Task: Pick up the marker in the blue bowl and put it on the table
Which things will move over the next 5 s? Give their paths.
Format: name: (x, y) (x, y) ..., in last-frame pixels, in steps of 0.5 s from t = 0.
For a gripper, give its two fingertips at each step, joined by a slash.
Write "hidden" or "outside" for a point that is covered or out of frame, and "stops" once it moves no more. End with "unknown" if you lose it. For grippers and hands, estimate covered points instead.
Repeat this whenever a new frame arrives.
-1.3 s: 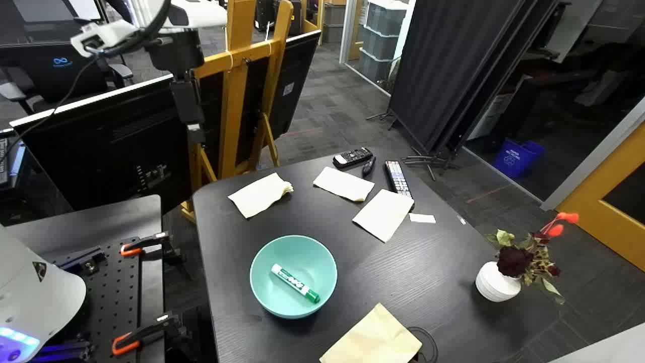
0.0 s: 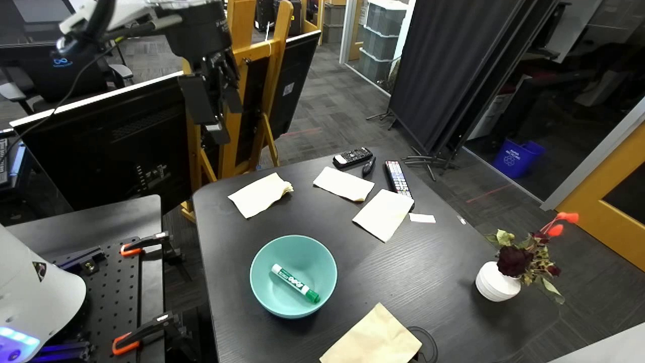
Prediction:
gripper: (227, 140)/(238, 112) (248, 178)/(270, 141) (268, 215)/(292, 178) (264, 240)/(292, 204) (259, 248)/(288, 212) (260, 257)/(290, 222) (269, 283)/(299, 250) (276, 300)/(306, 268) (284, 293)/(311, 263) (288, 292)/(313, 263) (296, 289)/(309, 275)

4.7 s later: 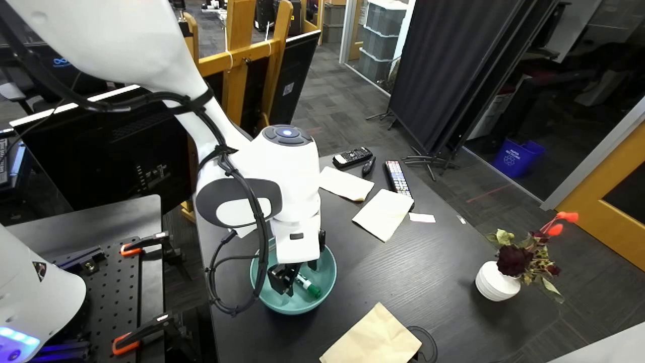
green and white marker: (297, 278) (296, 281) (299, 277) (300, 259) (293, 211) (294, 188) (299, 175) (305, 176) (312, 186) (318, 196) (316, 205)
gripper: (291, 292)/(313, 267) (300, 286)/(307, 277) (302, 286)/(307, 280) (300, 270)/(306, 263) (295, 218)/(300, 211) (287, 177)/(291, 171) (299, 170)/(302, 164) (309, 187)/(311, 182) (316, 197)/(319, 193) (320, 202)/(323, 197) (320, 202)/(329, 186)

